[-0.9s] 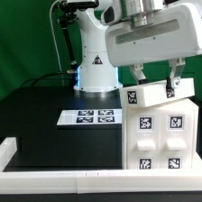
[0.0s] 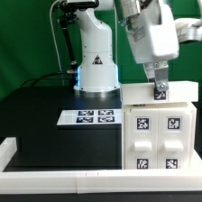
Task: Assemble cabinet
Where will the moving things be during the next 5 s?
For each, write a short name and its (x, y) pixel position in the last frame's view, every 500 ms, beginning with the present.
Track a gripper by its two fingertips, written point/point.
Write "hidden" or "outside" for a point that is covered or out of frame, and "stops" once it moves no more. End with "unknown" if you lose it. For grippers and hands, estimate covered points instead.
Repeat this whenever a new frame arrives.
gripper: (155, 88)/(162, 90) (163, 85)/(153, 89) (165, 79)/(152, 85) (168, 69)/(157, 72) (157, 73)/(184, 68) (146, 76)/(190, 67) (141, 79)/(189, 69) (144, 83)/(180, 73) (147, 91)/(174, 81) (147, 95)/(167, 88) (143, 95)/(170, 89)

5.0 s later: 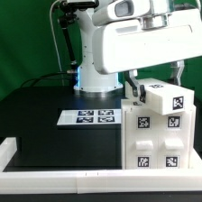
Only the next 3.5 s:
white cabinet top: (159, 96) (159, 95) (156, 94) (155, 94) (157, 93) (155, 94) (154, 94) (152, 94)
white cabinet body with doors: (158, 139) (158, 139) (157, 139) (156, 138) (158, 138) (156, 138) (154, 138) (152, 138)
gripper: (143, 95)/(170, 89) (139, 94)/(172, 88) (136, 93)/(169, 88) (144, 92)/(168, 89) (147, 91)/(165, 90) (157, 90)/(158, 91) (158, 90)/(153, 92) (161, 69)/(158, 66)

